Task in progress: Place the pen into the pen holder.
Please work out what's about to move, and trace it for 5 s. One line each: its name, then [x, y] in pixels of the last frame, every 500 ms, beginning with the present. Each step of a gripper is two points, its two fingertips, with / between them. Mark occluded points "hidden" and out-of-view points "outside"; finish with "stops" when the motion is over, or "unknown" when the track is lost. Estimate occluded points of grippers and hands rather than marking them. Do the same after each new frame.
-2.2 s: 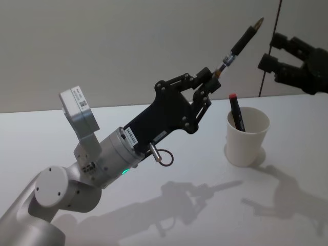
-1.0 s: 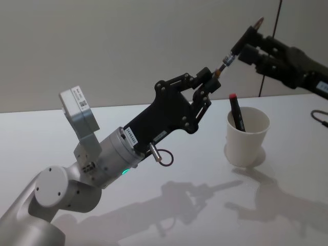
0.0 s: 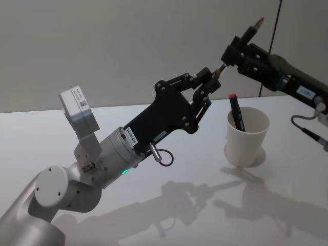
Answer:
black pen with orange band: [228, 61] [228, 61] [228, 61] [228, 61] [228, 61] [228, 61] [247, 49] [279, 30] [312, 10] [323, 11] [305, 25]
robot's left gripper: [212, 74]/[217, 80] [212, 74]/[217, 80] [212, 74]/[217, 80] [212, 74]/[217, 80] [212, 74]/[217, 80] [208, 65]/[226, 86] [202, 59]/[231, 94] [199, 59]/[228, 93] [177, 49]/[208, 82] [142, 28]/[176, 63] [114, 9]/[149, 46]
robot's right gripper: [226, 52]/[233, 41] [223, 49]/[230, 41] [225, 46]/[228, 43] [228, 46]/[229, 45] [228, 46]/[229, 45] [228, 46]/[229, 45] [235, 33]/[236, 32] outside outside outside [306, 10]/[310, 7]

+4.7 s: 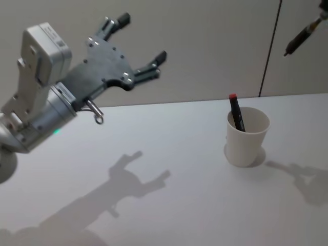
black pen with orange band: [322, 17] [294, 30] [283, 49] [272, 67] [261, 86] [244, 113] [236, 125] stops
robot's left gripper: [129, 19]/[163, 55] [109, 5]/[144, 42] outside/[138, 38] outside/[136, 37] outside/[135, 37] outside/[135, 37] outside/[135, 37] outside/[135, 37] outside/[135, 37] outside/[135, 37] [104, 11]/[139, 45]
robot's right gripper: outside [292, 15]/[297, 12] [273, 31]/[277, 28] [264, 51]/[268, 48] [256, 77]/[260, 74] [246, 91]/[253, 86] [238, 99]/[256, 86] [243, 88]/[269, 68] [273, 47]/[305, 23] [293, 23]/outside [290, 31]/[326, 6]

